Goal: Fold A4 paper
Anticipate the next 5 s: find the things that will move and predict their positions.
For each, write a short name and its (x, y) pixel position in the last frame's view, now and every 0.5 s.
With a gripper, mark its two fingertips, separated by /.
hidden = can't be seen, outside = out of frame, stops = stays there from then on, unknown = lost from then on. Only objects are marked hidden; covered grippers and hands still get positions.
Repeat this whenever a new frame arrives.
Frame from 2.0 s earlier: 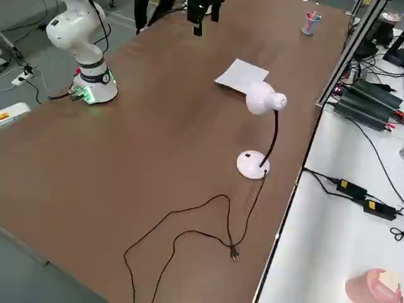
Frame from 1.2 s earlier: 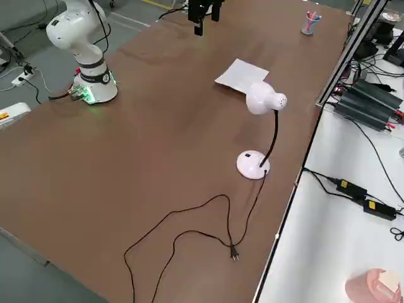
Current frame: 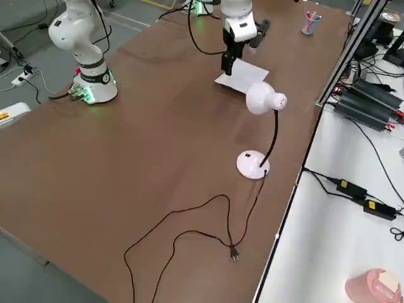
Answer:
left gripper: (229, 75)/(239, 62) (227, 87)/(237, 74) (226, 97)/(235, 85) (223, 97)/(233, 85) (221, 97)/(230, 85) (221, 96)/(231, 84) (222, 95)/(232, 83) (225, 93)/(234, 81) (227, 92)/(235, 81) (228, 91)/(234, 84) (229, 89)/(233, 85)
right gripper: (296, 2)/(304, 0) (287, 25)/(294, 19) (279, 46)/(285, 37) (273, 56)/(278, 50) (268, 66)/(270, 64) (266, 70)/(268, 69) (265, 72)/(267, 71) stops

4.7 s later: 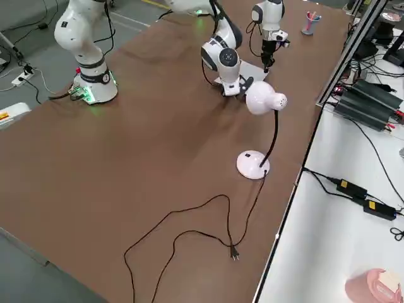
white paper sheet: (242, 77) (242, 77) (242, 77) (242, 76) (243, 76) (243, 74) (244, 73) (245, 71) stops
left gripper: (229, 90)/(233, 85) (230, 89)/(233, 85) (231, 87)/(232, 85) (232, 85)/(234, 83) (234, 83)/(235, 81) (235, 80)/(236, 78) (235, 78)/(237, 76) (238, 73)/(239, 71) (239, 70)/(241, 68) (241, 66)/(242, 64) (240, 67)/(244, 61)

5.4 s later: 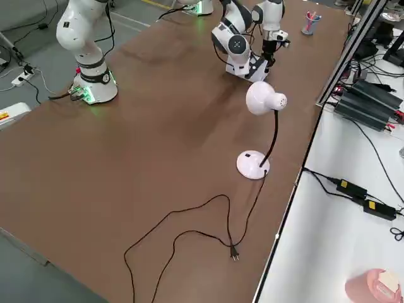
left gripper: (239, 69)/(246, 59) (238, 69)/(246, 59) (238, 69)/(245, 59) (238, 69)/(245, 60) (238, 69)/(243, 62) (239, 69)/(242, 65) (239, 69)/(240, 67) (239, 69)/(240, 67) (238, 70)/(240, 68) (237, 70)/(238, 68) (233, 70)/(234, 68)
right gripper: (266, 73)/(268, 72) (266, 73)/(268, 72) (267, 73)/(269, 72) (268, 71)/(270, 71) (274, 65)/(276, 64) (280, 59)/(281, 58) (286, 52)/(287, 51) (293, 42)/(295, 42) (301, 33)/(303, 32) (306, 28)/(308, 27) (307, 30)/(309, 29)

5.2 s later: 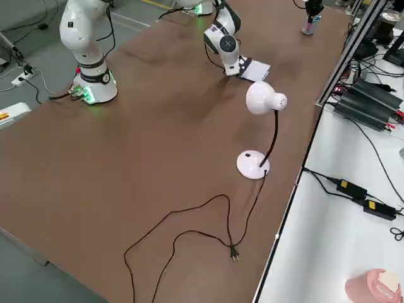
left gripper: (232, 70)/(233, 68) (232, 68)/(233, 66) (234, 68)/(235, 66) (236, 68)/(237, 66) (238, 69)/(239, 67) (241, 71)/(242, 69) (244, 73)/(246, 71) (248, 74)/(249, 73) (252, 76)/(253, 74) (256, 77)/(257, 75) (250, 67)/(252, 65)
right gripper: (307, 30)/(309, 30) (311, 22)/(313, 21) outside outside outside outside outside outside outside outside outside

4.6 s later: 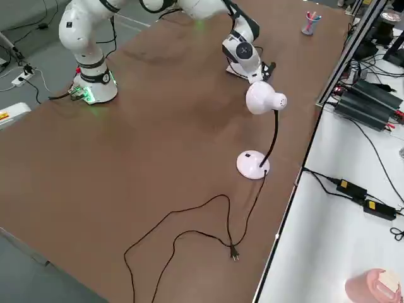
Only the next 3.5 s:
left gripper: (256, 78)/(258, 76) (249, 65)/(250, 63) (239, 56)/(241, 54) (220, 63)/(222, 62) (203, 67)/(207, 64) (191, 56)/(204, 43) (190, 53)/(206, 38) (193, 53)/(208, 37)

